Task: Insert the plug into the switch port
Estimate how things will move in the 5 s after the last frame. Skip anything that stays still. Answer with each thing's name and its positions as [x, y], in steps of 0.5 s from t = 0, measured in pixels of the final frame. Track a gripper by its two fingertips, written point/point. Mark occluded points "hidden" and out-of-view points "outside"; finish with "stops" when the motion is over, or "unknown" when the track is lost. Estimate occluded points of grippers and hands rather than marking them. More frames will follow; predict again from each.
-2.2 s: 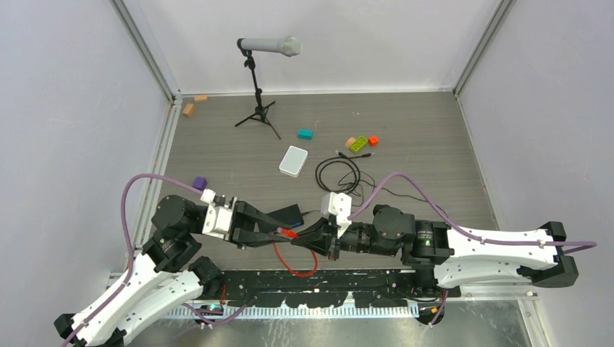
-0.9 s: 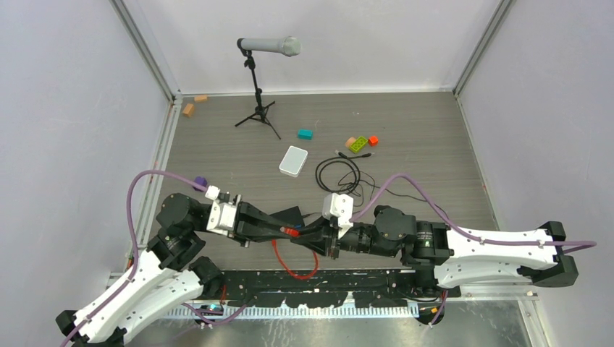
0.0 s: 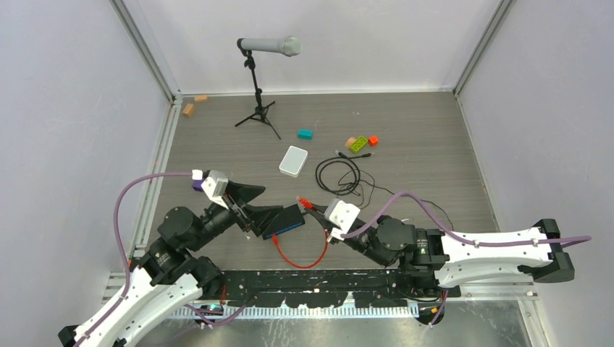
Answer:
robot's left gripper: [266, 187]/[283, 205] [264, 199]/[283, 207] [263, 200]/[285, 206] [264, 190]/[286, 195] [276, 180]/[294, 192] [268, 178]/[286, 183] [278, 178]/[293, 181] [275, 176]/[288, 186] [294, 181]/[301, 203] [302, 183]/[309, 198] [309, 192]/[310, 195]
robot's right gripper: [307, 204]/[307, 204] [309, 203]/[309, 203] [304, 206]/[304, 206] [297, 200]/[297, 200] [299, 204]/[299, 203] [311, 194]/[311, 194] [307, 196]/[307, 196] [323, 186]/[323, 186] [315, 201]/[315, 201] [310, 207]/[310, 207] [310, 207]/[310, 207]

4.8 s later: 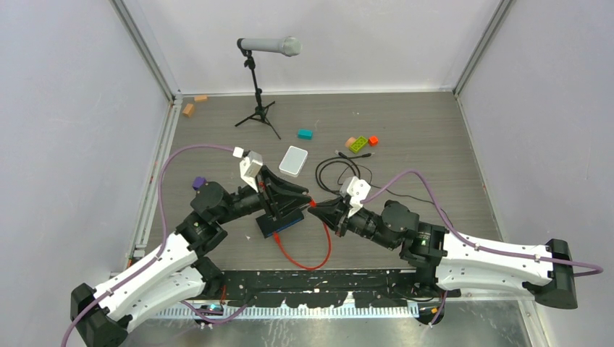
red ethernet cable with plugs: [310, 243] [312, 244] [311, 246] [313, 241] [317, 233] [318, 231] [318, 233] stops
robot's left gripper: [307, 189]/[310, 196] [312, 198]/[312, 200] [313, 207]/[313, 208] [305, 177]/[316, 197] [310, 164]/[321, 171] [321, 167]/[323, 170] [329, 175]/[329, 175] [328, 182]/[328, 183] [325, 184]/[325, 185] [321, 173]/[324, 195] [314, 175]/[315, 197]
robot's right gripper: [310, 207]/[310, 207] [307, 217]/[314, 205] [311, 220]/[313, 213] [320, 197]/[320, 197] [324, 184]/[324, 184] [326, 180]/[326, 180] [318, 186]/[330, 174] [317, 202]/[319, 193] [322, 204]/[323, 199] [327, 202]/[327, 202] [323, 208]/[324, 208]

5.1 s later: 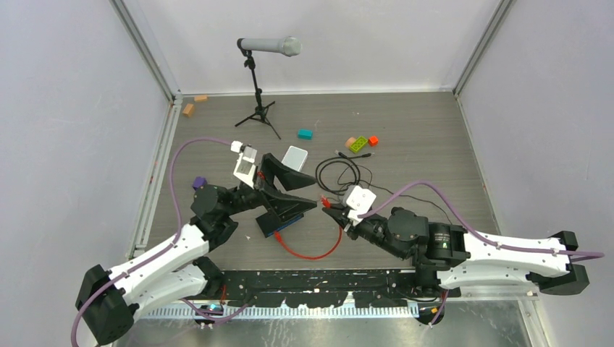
red ethernet cable with plugs: [318, 237] [318, 234] [317, 232] [316, 232] [315, 233] [320, 232] [327, 231] [329, 235] [330, 236] [328, 238] [325, 239]
small white switch box: [294, 161] [294, 161] [294, 161] [294, 161] [294, 161] [294, 161] [294, 161] hidden [296, 164] [299, 173] [300, 184]
robot's left gripper: [316, 180]/[315, 201] [323, 194]/[322, 202] [322, 197]/[322, 199] [321, 198]/[321, 201] [321, 199]/[321, 202] [318, 180]/[321, 197] [291, 160]/[316, 167] [280, 158]/[304, 169] [286, 163]/[302, 170] [289, 179]/[304, 188] [289, 189]/[304, 198]
robot's right gripper: [325, 206]/[325, 205] [320, 205]/[320, 205] [313, 219]/[322, 203] [323, 210]/[326, 201] [319, 212]/[320, 207] [325, 201]/[325, 201] [346, 194]/[346, 194] [347, 201]/[347, 201] [346, 203]/[346, 203] [345, 204]/[345, 204] [340, 201]/[340, 201]

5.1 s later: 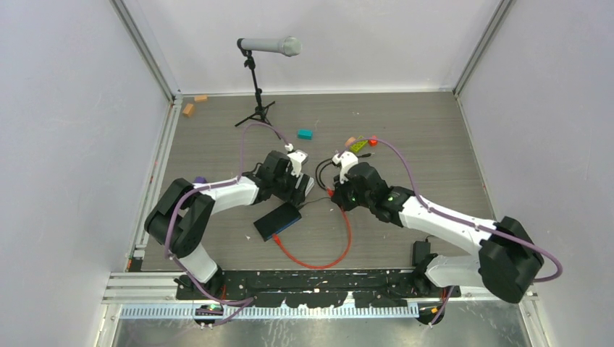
red ethernet cable with plugs: [324, 240] [322, 231] stops
robot's left gripper: [287, 188]/[302, 197] [281, 180]/[303, 191] [278, 172]/[301, 180] [281, 172]/[302, 172] [281, 171]/[298, 170] [282, 169]/[298, 167] [287, 168]/[301, 167] [290, 168]/[301, 167] stops
robot's right gripper: [334, 199]/[334, 199] [327, 184]/[327, 184] [326, 182]/[326, 182] [319, 180]/[319, 180] [317, 184]/[317, 184] stops

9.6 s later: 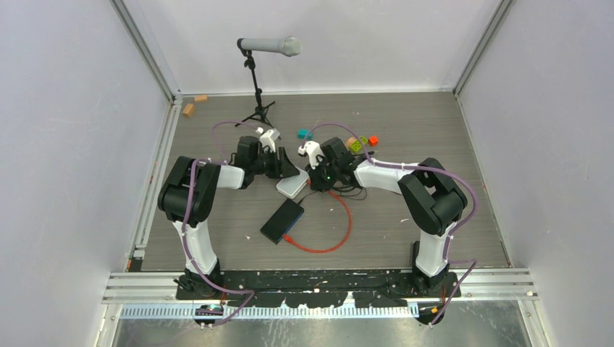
robot's left gripper: [292, 171]/[299, 171] [296, 170]/[301, 170] [294, 166]/[302, 167] [270, 144]/[283, 140] [252, 164]/[270, 159] [235, 181]/[256, 173] [230, 187]/[251, 181] [230, 191]/[251, 185] [237, 186]/[257, 180] [249, 180]/[268, 176] [252, 181]/[270, 178]
robot's right gripper: [312, 187]/[314, 186] [313, 188]/[314, 186] [311, 188]/[312, 186] [321, 163]/[331, 156] [334, 143]/[348, 142] [319, 158]/[335, 157] [317, 161]/[331, 161] [328, 164]/[328, 164] [345, 139]/[345, 139] [339, 143]/[354, 144] [341, 154]/[352, 145]

